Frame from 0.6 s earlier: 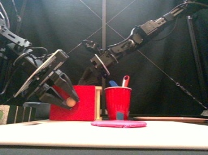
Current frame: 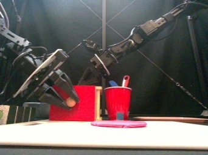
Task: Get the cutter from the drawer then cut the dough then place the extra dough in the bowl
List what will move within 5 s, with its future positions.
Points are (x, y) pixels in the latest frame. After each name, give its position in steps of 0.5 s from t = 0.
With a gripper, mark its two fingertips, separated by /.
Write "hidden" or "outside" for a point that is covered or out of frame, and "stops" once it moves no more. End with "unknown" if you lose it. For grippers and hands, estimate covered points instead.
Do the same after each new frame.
robot's left gripper: (60, 108)/(74, 94) (56, 103)/(72, 83) (55, 50)/(55, 31) (58, 36)/(55, 30) (47, 30)/(43, 24) (47, 30)/(43, 25) (46, 31)/(42, 26) (46, 30)/(42, 25) (46, 31)/(42, 26) stops
robot's right gripper: (81, 86)/(81, 86) (81, 85)/(81, 85) (78, 80)/(78, 80) (79, 66)/(80, 69) (74, 74)/(76, 77) (72, 79)/(76, 82) (70, 83)/(74, 86) (71, 88)/(75, 90) (70, 85)/(75, 87) (72, 84)/(76, 85) (75, 86)/(78, 86)

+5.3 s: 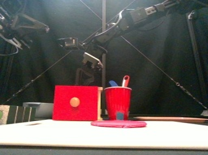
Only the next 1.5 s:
robot's right gripper: (75, 89)/(77, 88) (77, 94)/(78, 94) (74, 87)/(76, 87) (73, 73)/(75, 73)

